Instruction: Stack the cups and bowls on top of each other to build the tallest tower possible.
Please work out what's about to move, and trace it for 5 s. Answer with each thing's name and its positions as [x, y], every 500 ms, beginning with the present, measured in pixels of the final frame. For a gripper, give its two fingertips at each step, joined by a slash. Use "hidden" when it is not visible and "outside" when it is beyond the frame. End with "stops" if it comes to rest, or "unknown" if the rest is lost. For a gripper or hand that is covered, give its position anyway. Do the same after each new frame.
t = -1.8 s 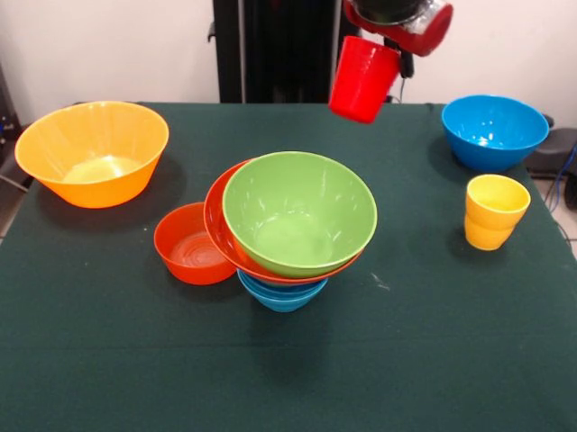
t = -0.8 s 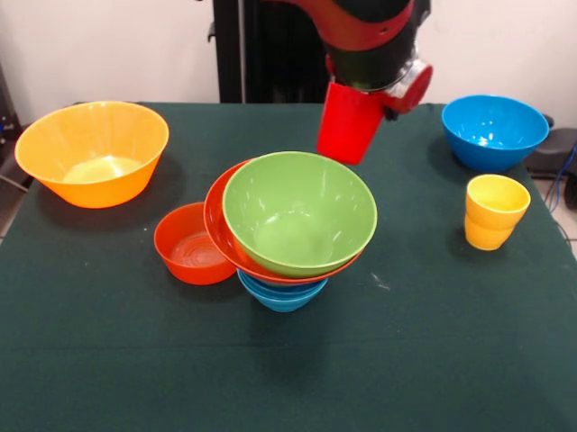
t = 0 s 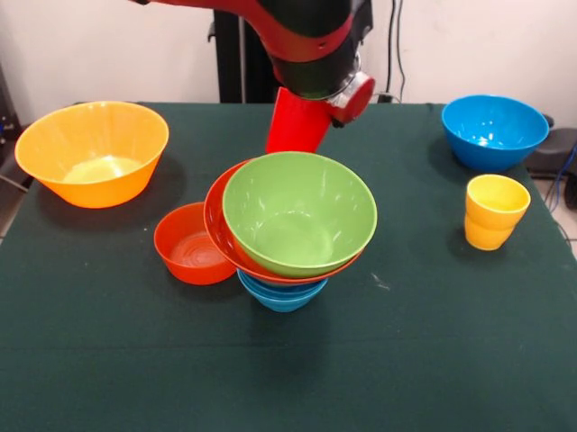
red cup: [298, 126] [302, 101] [314, 43] [320, 23] [326, 26] [325, 48] [318, 78] [310, 114] [308, 132] [308, 139] [307, 140]
large green bowl: [299, 214] [299, 214] [299, 214] [299, 214] [299, 214] [299, 214] [299, 214] [301, 217] [349, 301] [383, 363] [379, 360]
wide orange-red bowl: [284, 221] [284, 221] [284, 221] [284, 221] [284, 221] [284, 221] [284, 221] [285, 226] [328, 294] [361, 349] [359, 350]
small light blue bowl: [282, 276] [282, 276] [282, 276] [282, 276] [282, 276] [282, 276] [282, 276] [282, 276] [297, 287] [308, 292] [306, 287]
translucent blue bowl: [282, 256] [282, 256] [282, 256] [282, 256] [282, 256] [282, 256] [282, 256] [283, 257] [304, 287] [319, 306] [316, 301]
small green bowl: [285, 245] [285, 245] [285, 245] [285, 245] [285, 245] [285, 245] [285, 245] hidden hidden hidden [323, 314]
gripper: [337, 124]/[337, 124] [339, 103]/[339, 103] [352, 45]/[352, 45] [359, 14]/[359, 14] [366, 17]/[366, 17] [366, 38]/[366, 38] [358, 67]/[358, 67] [347, 108]/[347, 108] [345, 129]/[345, 129] [344, 136]/[344, 136] [344, 136]/[344, 136]

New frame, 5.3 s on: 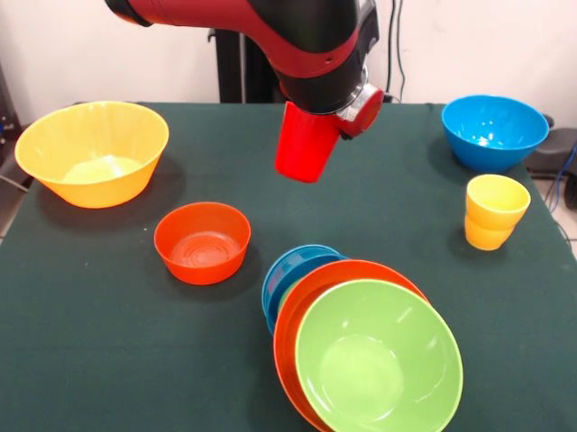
red cup: [307, 140] [307, 140] [307, 141] [278, 140] [255, 139] [252, 140] [246, 143] [258, 176] [261, 195] stops
gripper: [344, 136]/[344, 136] [344, 136]/[344, 136] [344, 137]/[344, 137] [317, 137]/[317, 137] [290, 138]/[290, 138] [287, 138]/[287, 138] [286, 139]/[286, 139] [270, 169]/[248, 154] [255, 185]/[230, 168] [248, 194]/[223, 177] [246, 200]/[220, 183]

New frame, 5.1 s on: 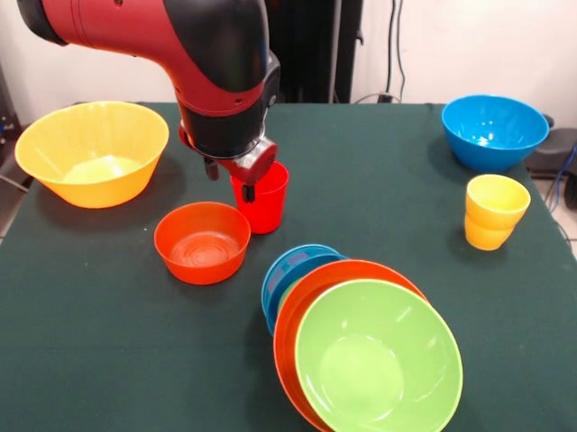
gripper: [246, 200]/[220, 183] [244, 211]/[219, 194] [252, 207]/[225, 190] [271, 184]/[240, 168] [314, 181]/[281, 166] [343, 196]/[308, 183] [354, 213]/[320, 201] [366, 223]/[331, 211] [381, 219]/[344, 208] [379, 224]/[343, 214] [372, 271]/[338, 260]

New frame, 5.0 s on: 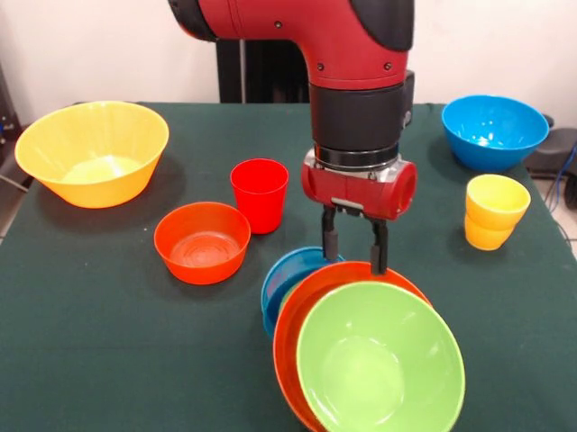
large green bowl: [380, 364] [380, 377] [381, 377] [386, 383] [382, 384] [369, 362] [369, 322] [374, 306] stops
wide orange-red bowl: [360, 353] [362, 361] [362, 360] [367, 365] [364, 378] [359, 376] [371, 342] [371, 317] stops
small light blue bowl: [305, 289] [302, 292] [302, 292] [302, 292] [302, 283] [299, 263] [293, 243] [300, 211] [311, 205] stops
translucent blue bowl: [314, 304] [312, 311] [312, 311] [312, 309] [311, 295] [311, 269] [313, 244] [319, 201] [326, 189] [333, 194] [332, 193]
small green bowl: [323, 317] [323, 325] [323, 326] [321, 324] [317, 306] [319, 278] [326, 251] [335, 198] [334, 187] [341, 188] [340, 187]
gripper: [372, 268]/[338, 257] [376, 283]/[340, 273] [376, 283]/[340, 273] [379, 288]/[342, 278] [380, 301]/[342, 291] [354, 321]/[321, 309] [350, 291]/[320, 278] [354, 212]/[327, 198] [359, 160]/[333, 146] [361, 143]/[335, 129] [359, 152]/[333, 139]

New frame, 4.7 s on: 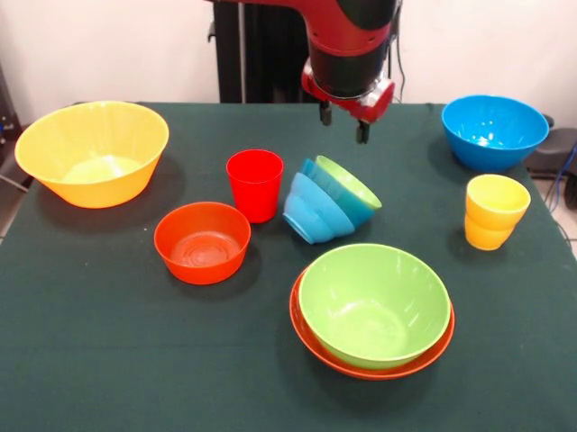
small light blue bowl: [316, 210] [313, 207] [314, 205] [313, 205] [311, 206] [312, 207] [316, 209] [318, 213] [320, 217] [337, 209] [349, 187]
translucent blue bowl: [335, 195] [330, 192] [332, 188] [331, 189] [327, 190] [334, 187] [347, 185] [355, 190] [363, 197] [377, 202] [382, 210]
small green bowl: [343, 189] [337, 186] [339, 186] [338, 186] [334, 187] [341, 187] [353, 187] [360, 191] [367, 197] [392, 209] [403, 218]
gripper: [360, 142]/[334, 128] [356, 178]/[331, 164] [355, 203]/[331, 190] [363, 199]/[339, 187] [337, 175]/[312, 162] [271, 153]/[245, 138] [217, 156]/[190, 139] [222, 184]/[194, 168] [270, 236]/[241, 223] [322, 240]/[298, 228] [327, 218]/[306, 204]

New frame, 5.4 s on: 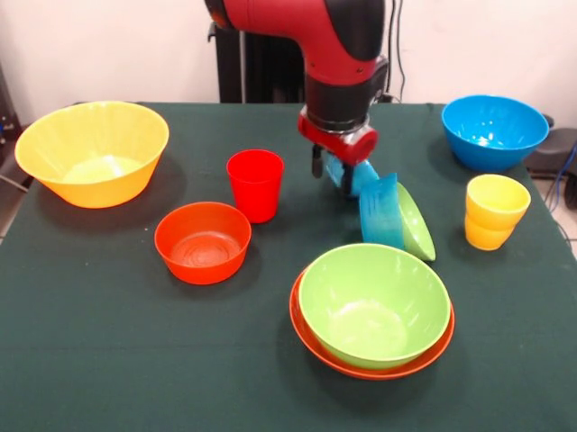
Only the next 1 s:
small light blue bowl: [355, 171] [368, 164] [370, 162]
gripper: [346, 192]/[326, 178] [383, 150]/[362, 136] [375, 121]/[352, 107]

